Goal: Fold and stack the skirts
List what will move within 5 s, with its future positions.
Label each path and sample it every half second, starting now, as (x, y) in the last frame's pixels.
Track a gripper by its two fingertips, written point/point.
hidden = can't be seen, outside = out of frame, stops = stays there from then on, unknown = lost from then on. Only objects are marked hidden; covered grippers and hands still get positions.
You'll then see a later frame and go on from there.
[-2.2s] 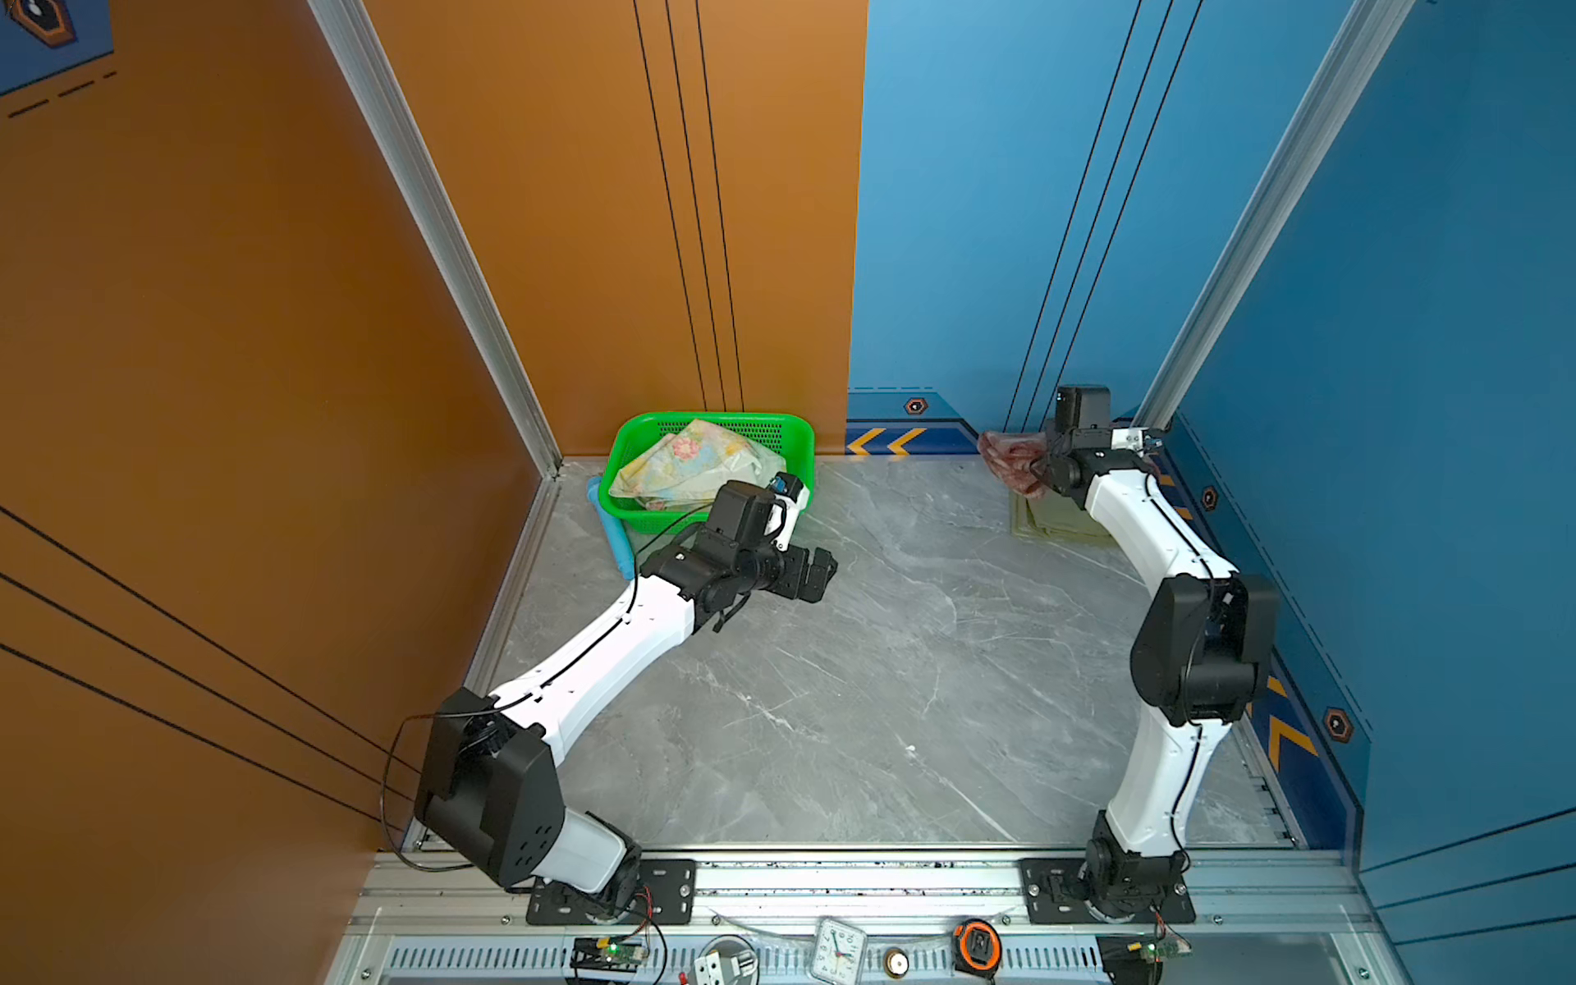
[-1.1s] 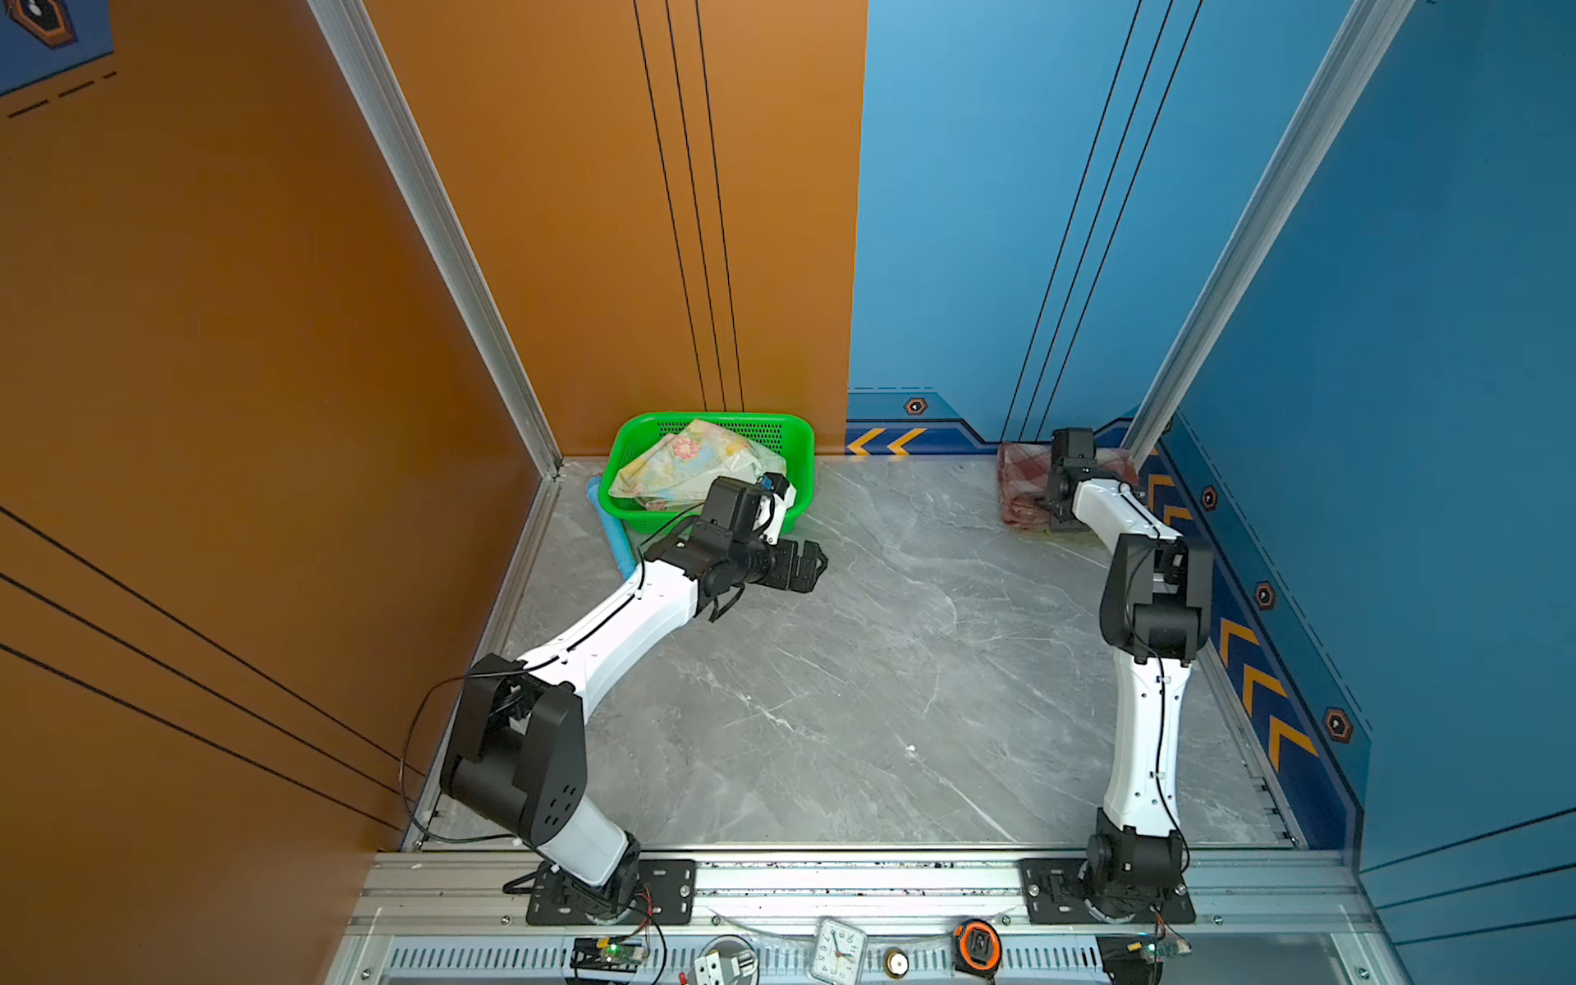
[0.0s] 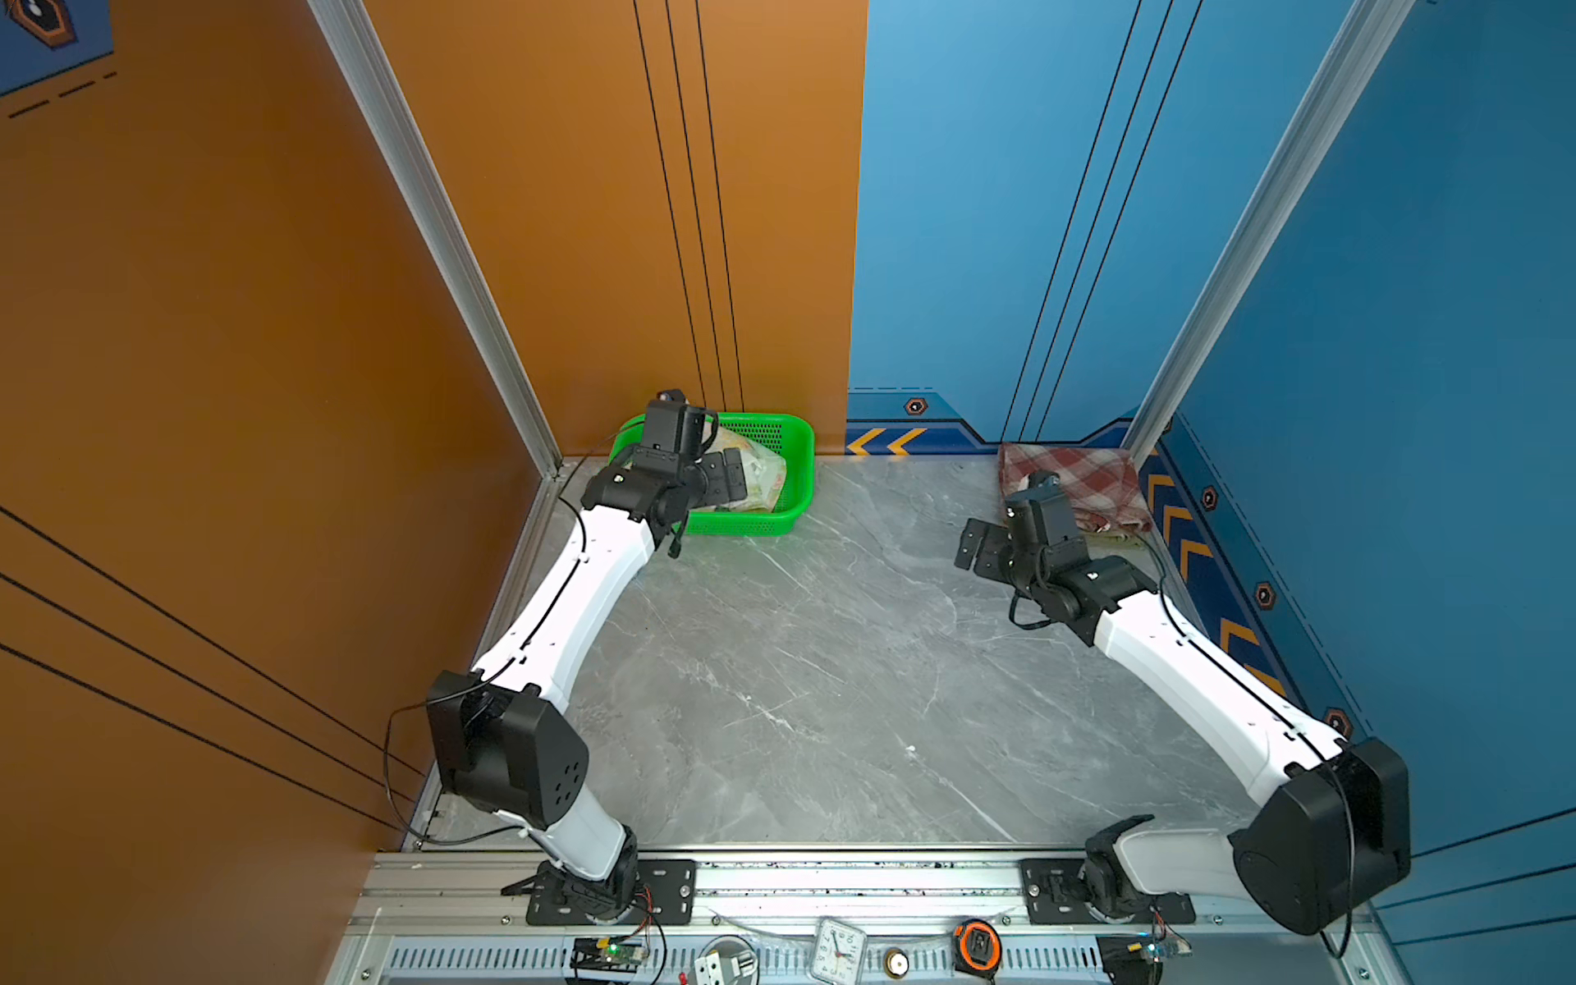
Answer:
pastel floral skirt: (702, 468) (702, 468) (702, 468) (702, 468) (703, 468) (704, 468) (705, 461) (715, 450) (740, 436) (791, 487) (867, 633)
robot's left gripper: (673, 482)/(734, 472) (617, 499)/(669, 481) (634, 483)/(672, 464) (640, 497)/(681, 474) (653, 489)/(684, 471) (682, 466)/(682, 466) (687, 394)/(687, 394) (722, 365)/(722, 365) (755, 334)/(755, 334) (836, 342)/(836, 342) (862, 604)/(908, 611)
robot's right gripper: (966, 535)/(1027, 552) (898, 571)/(959, 559) (885, 570)/(944, 556) (876, 565)/(935, 551) (871, 556)/(929, 543) (872, 559)/(930, 547) (909, 553)/(966, 552) (936, 557)/(991, 564) (946, 555)/(1000, 564) (958, 552)/(1011, 563) (992, 557)/(1047, 572)

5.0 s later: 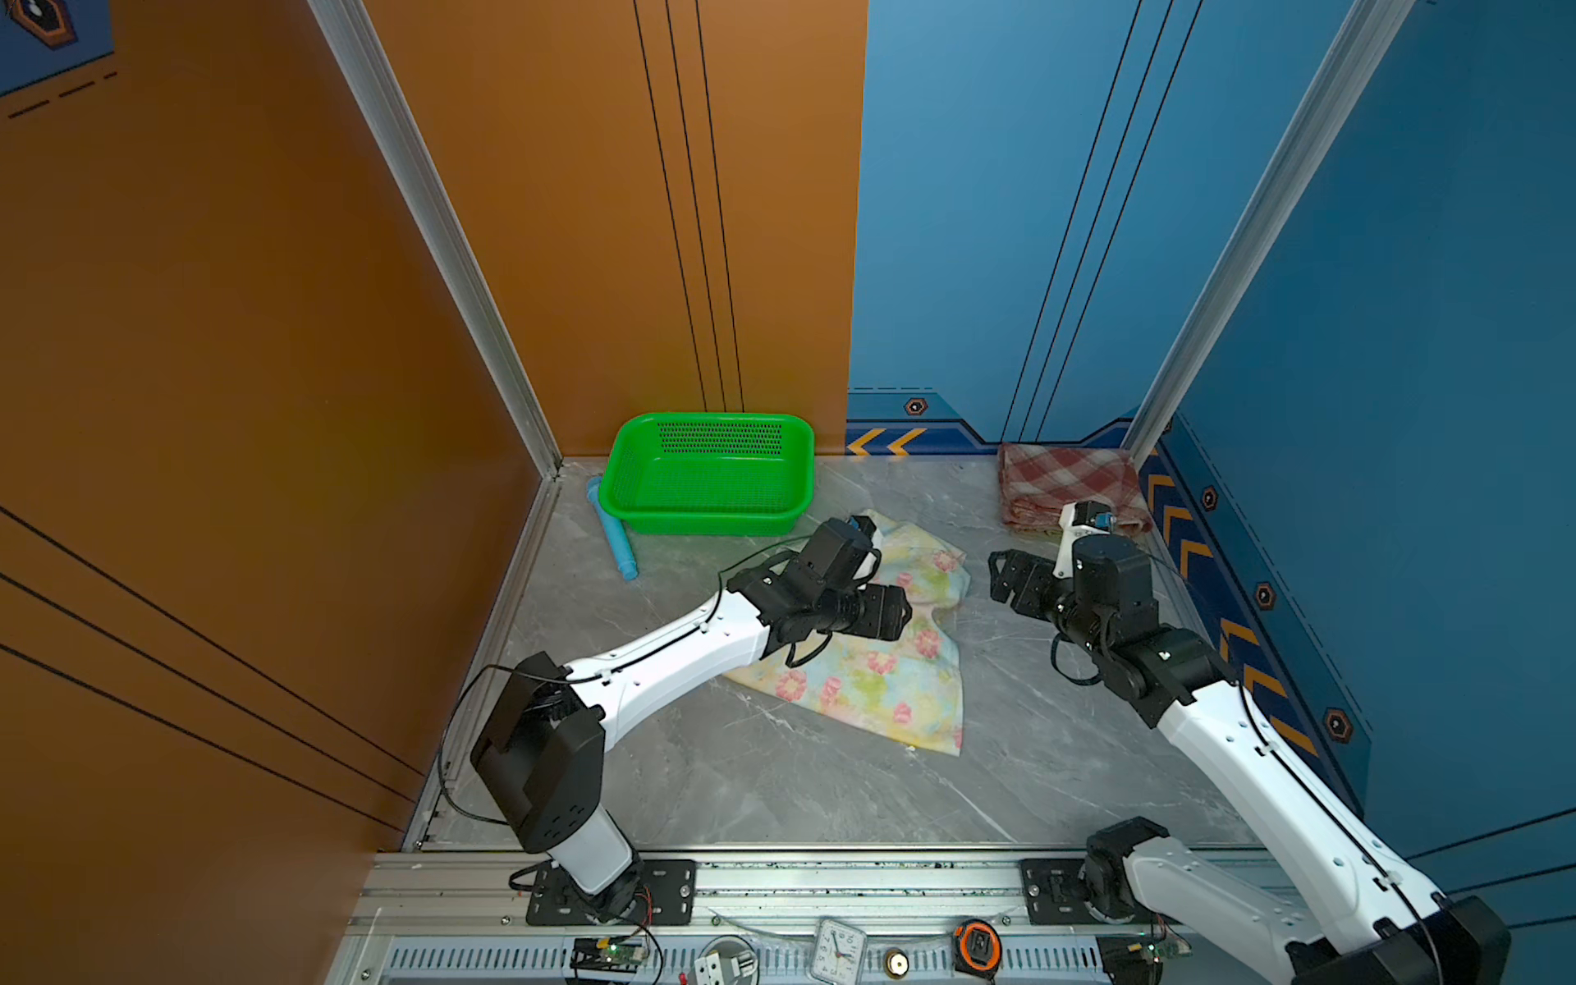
pastel floral skirt: (867, 633) (864, 635) (864, 635) (864, 635) (872, 606) (882, 610) (904, 605) (898, 626) (884, 654) stops
robot's left gripper: (862, 604)/(908, 611) (754, 638)/(805, 634) (710, 682)/(759, 675) (739, 676)/(739, 676) (746, 575)/(746, 575) (732, 528)/(732, 528) (754, 524)/(754, 524) (781, 570)/(781, 570) (799, 528)/(824, 529) (775, 556)/(821, 557) (734, 646)/(780, 649)
robot's right gripper: (992, 557)/(1047, 572) (948, 644)/(1002, 651) (940, 729)/(992, 734) (939, 743)/(940, 743) (971, 618)/(972, 618) (1025, 518)/(1025, 518) (1054, 511)/(1055, 511) (1127, 549)/(1127, 549) (1004, 520)/(1016, 524) (976, 564)/(1024, 578) (958, 681)/(1001, 688)

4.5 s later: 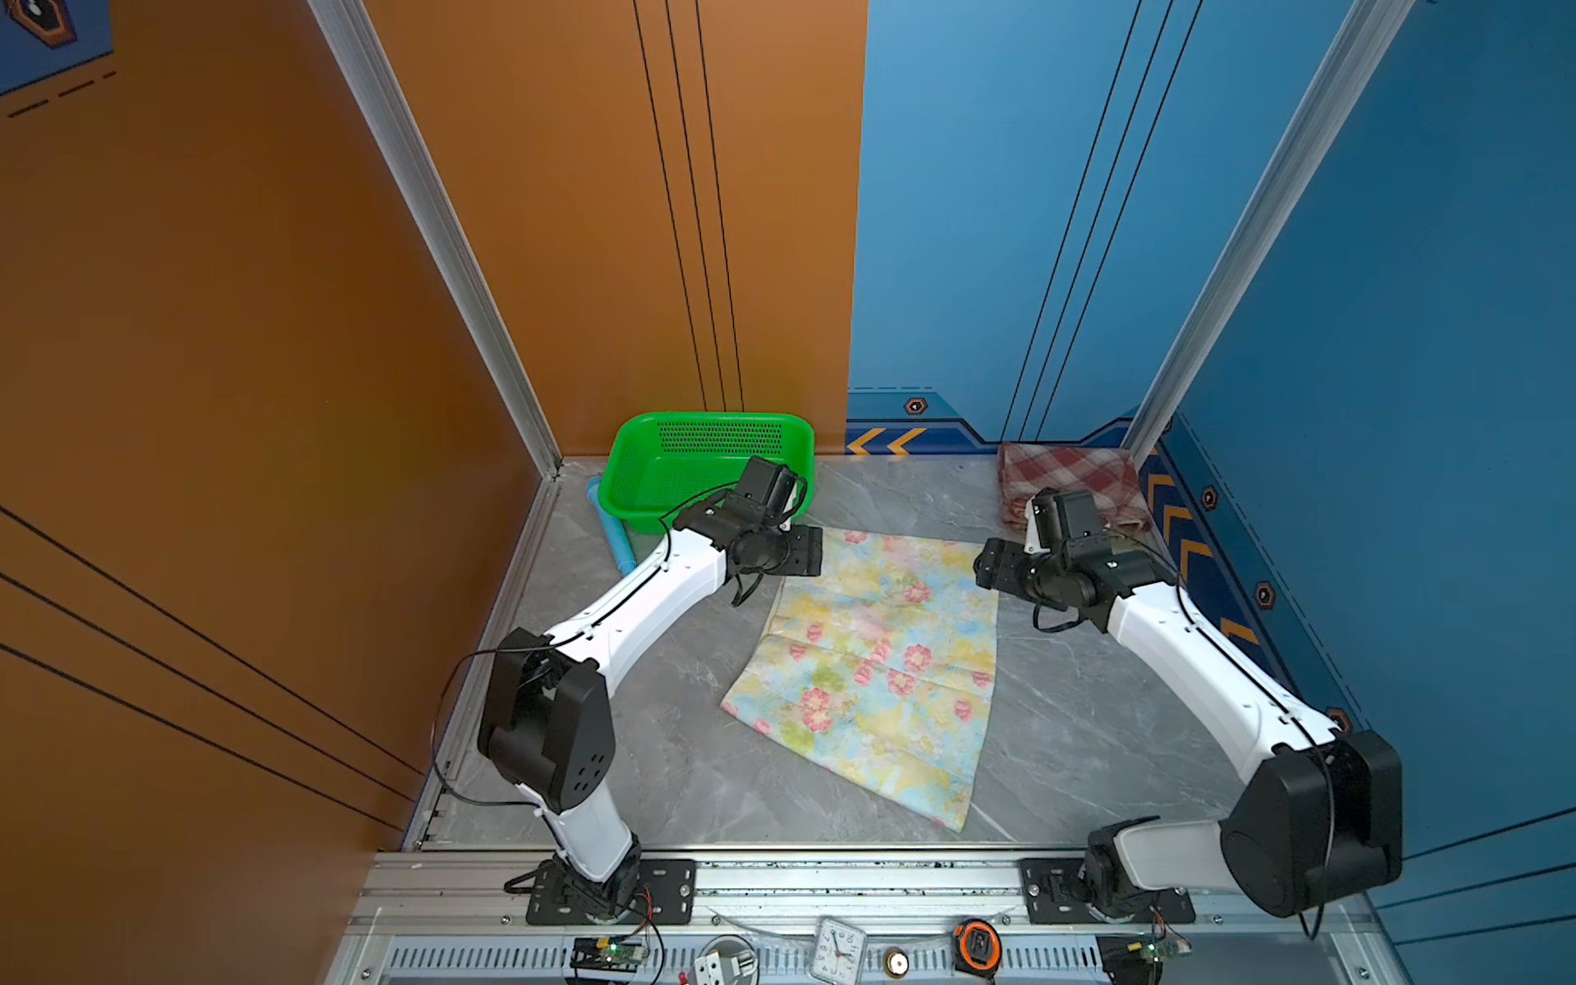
pastel floral skirt: (879, 665) (879, 665) (879, 665) (879, 665) (879, 665) (879, 665) (883, 658) (892, 641) (904, 628) stops
robot's left gripper: (775, 556)/(821, 557) (734, 646)/(780, 649) (755, 604)/(796, 605) (767, 550)/(800, 548) (770, 546)/(803, 543) (728, 618)/(767, 615) (724, 636)/(764, 634) (707, 633)/(748, 628) (716, 640)/(757, 637) (758, 692)/(794, 694) (787, 692)/(816, 694)
robot's right gripper: (976, 564)/(1024, 579) (958, 681)/(1001, 688) (995, 656)/(1028, 674) (996, 579)/(1016, 595) (986, 570)/(1005, 585) (981, 663)/(1010, 676) (974, 687)/(996, 697) (968, 637)/(969, 637) (981, 593)/(1013, 613) (1016, 676)/(1051, 698) (1021, 729)/(1045, 743)

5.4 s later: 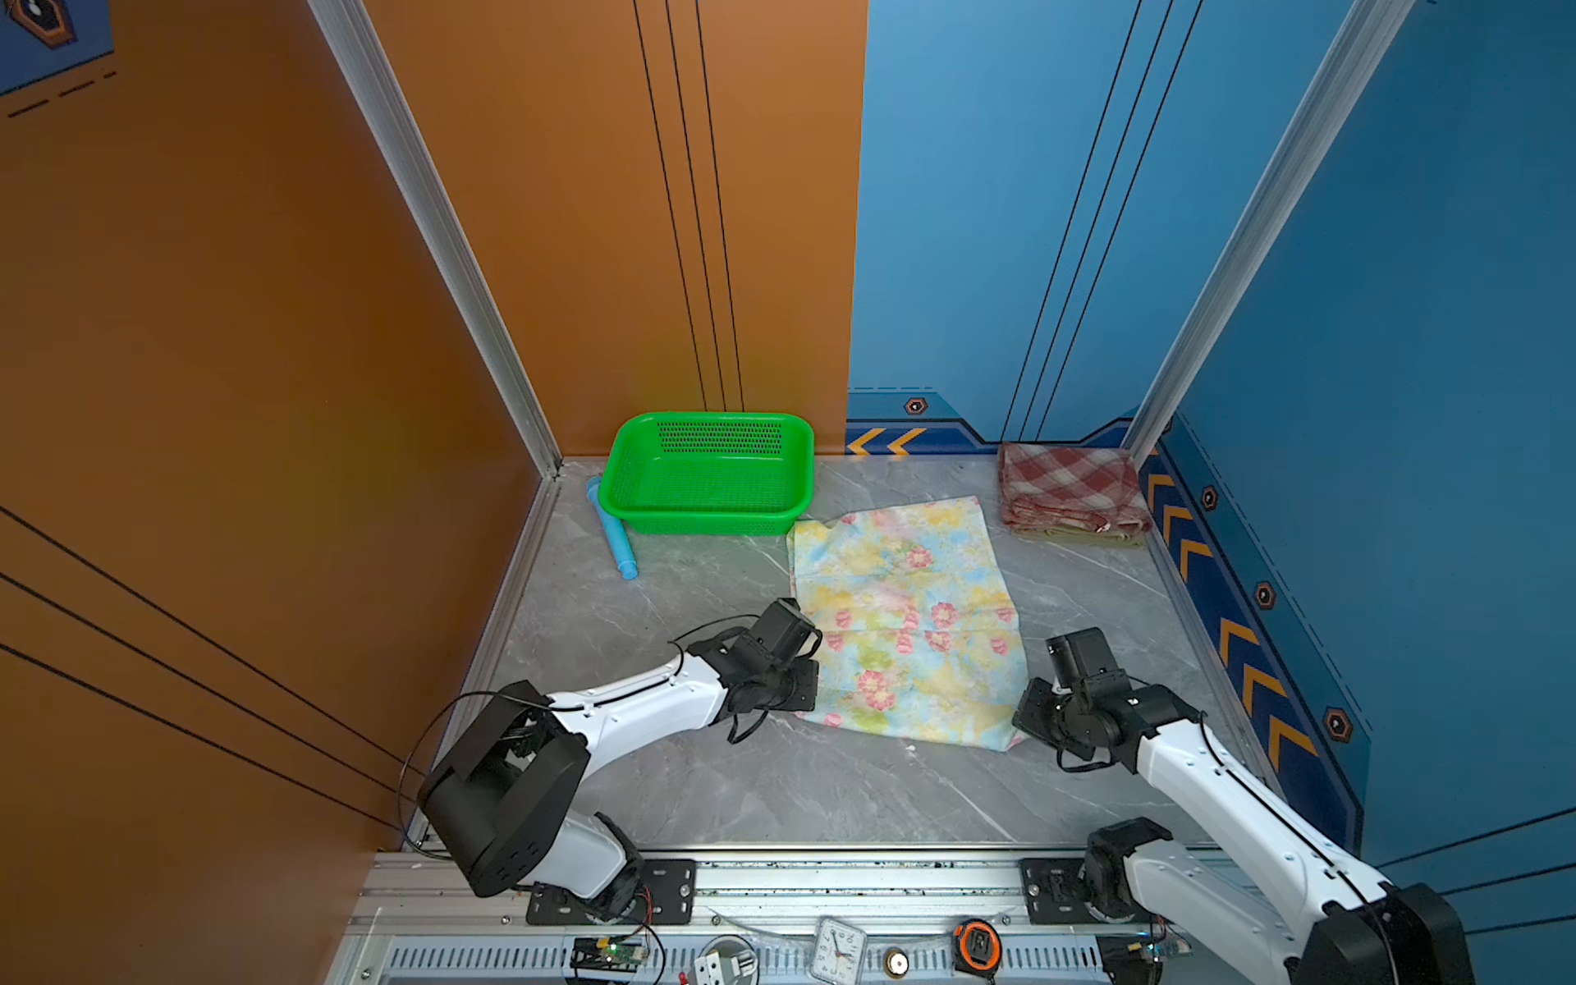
robot's left gripper: (805, 688)/(805, 688) (805, 623)/(805, 623) (779, 636)/(807, 633) (756, 684)/(785, 682) (776, 695)/(800, 694) (809, 669)/(809, 669) (808, 611)/(808, 611) (792, 618)/(792, 618) (787, 624)/(793, 623) (766, 620)/(790, 615) (771, 654)/(793, 646)
robot's right gripper: (1025, 718)/(1026, 719) (1024, 650)/(1025, 650) (1011, 645)/(1046, 664) (1011, 686)/(1045, 703) (1008, 718)/(1038, 730) (1023, 702)/(1024, 703) (1006, 639)/(1007, 639) stops

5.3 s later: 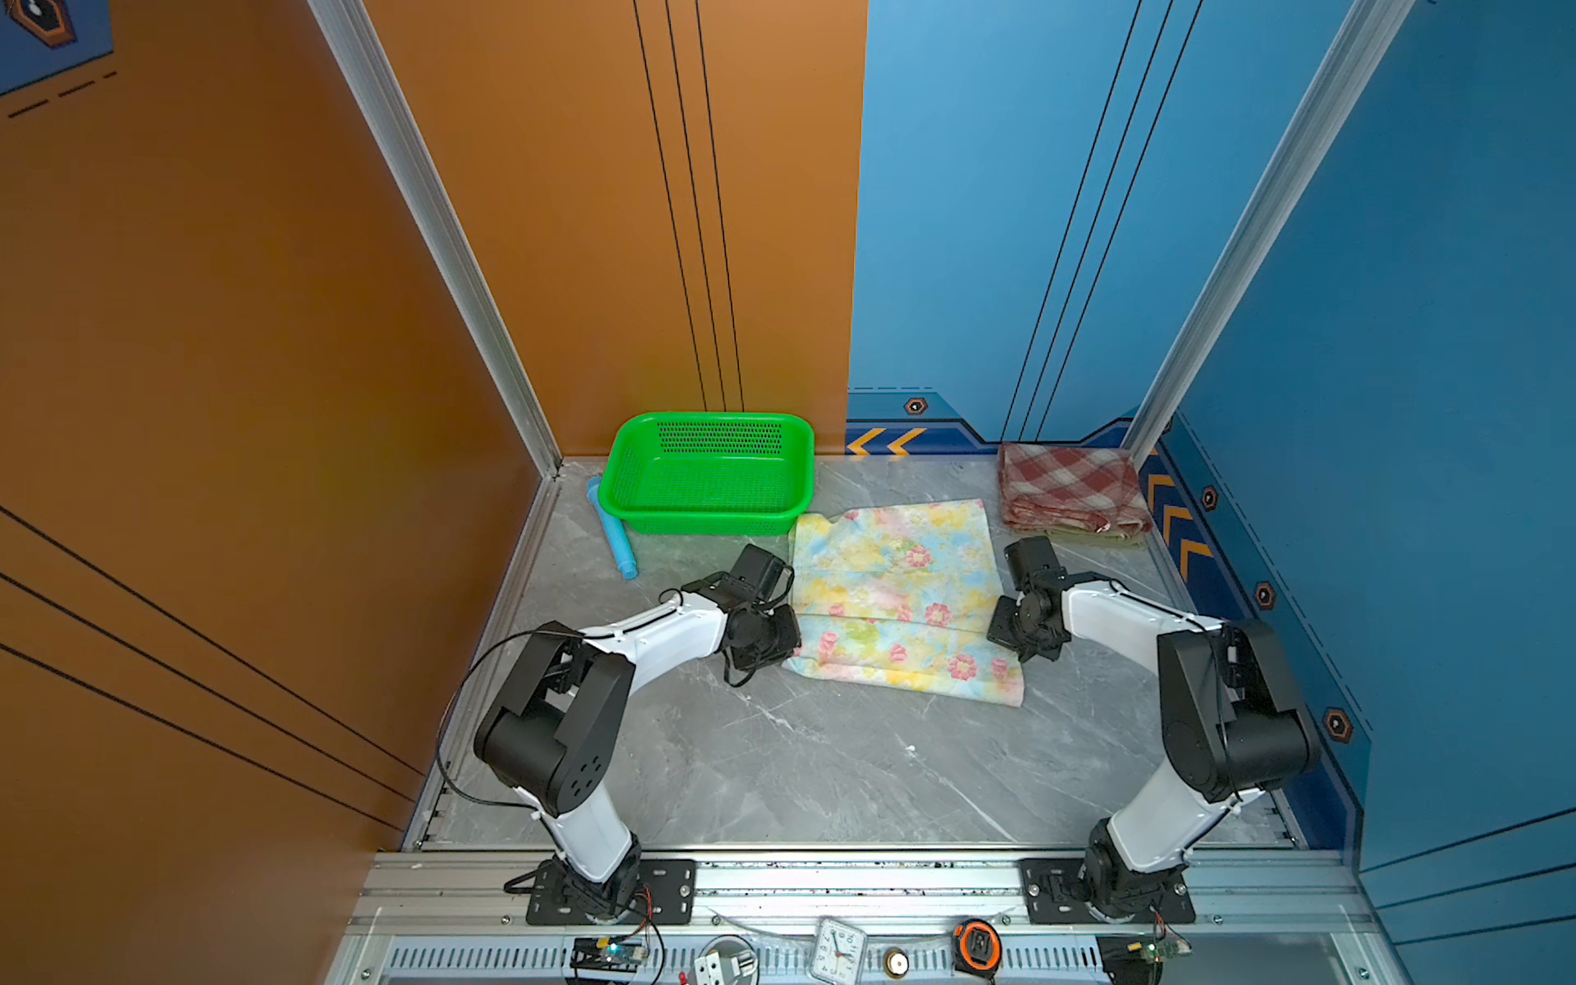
pastel floral skirt: (904, 603) (904, 603) (904, 603) (910, 595) (918, 582) (929, 561) (925, 588) (917, 627) (914, 643) stops
robot's left gripper: (792, 652)/(793, 652) (798, 646)/(798, 646) (801, 647)/(801, 647) (800, 643)/(800, 643) (816, 559)/(816, 559) (807, 448)/(807, 448) (819, 383)/(819, 383) (803, 673)/(808, 674) (781, 654)/(822, 654) (784, 684)/(824, 686) (758, 729)/(794, 731)
robot's right gripper: (1009, 640)/(1010, 640) (1008, 640)/(1039, 654) (1007, 686)/(1032, 700) (1011, 683)/(1012, 683) (1072, 570)/(1073, 570) (1113, 449)/(1114, 450) (1149, 351)/(1150, 351) (1049, 665)/(1073, 684) (1019, 646)/(1063, 674) (978, 688)/(1011, 700) (976, 711)/(1003, 720)

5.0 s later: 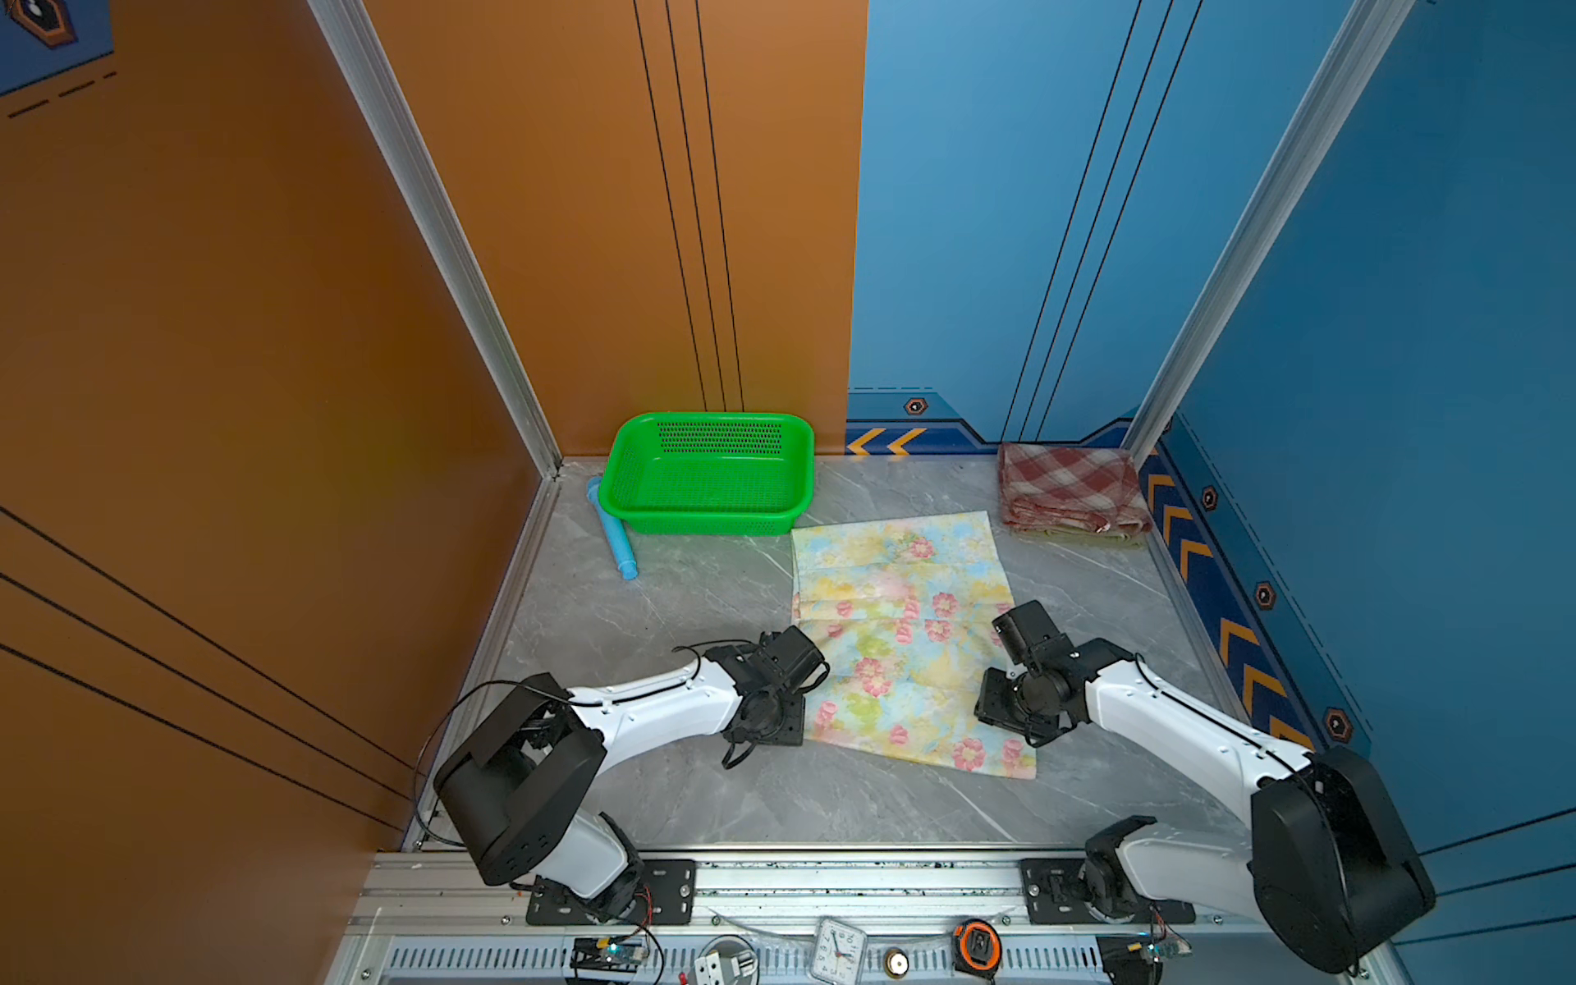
pastel floral skirt: (914, 643) (913, 643) (912, 643) (927, 641) (958, 639) stops
robot's left gripper: (758, 729)/(794, 731) (747, 679)/(787, 676) (784, 634)/(818, 633) (800, 708)/(820, 710) (904, 758)/(939, 776) (803, 634)/(837, 630) (796, 585)/(823, 581) (800, 575)/(821, 574) stops
robot's right gripper: (976, 711)/(1003, 720) (970, 599)/(1002, 612) (979, 570)/(1013, 587) (997, 579)/(1033, 597) (1044, 555)/(1079, 579) (977, 587)/(1015, 601) (949, 573)/(986, 585) (945, 509)/(977, 521) (937, 479)/(966, 487) (945, 477)/(969, 480) (951, 483)/(951, 483)

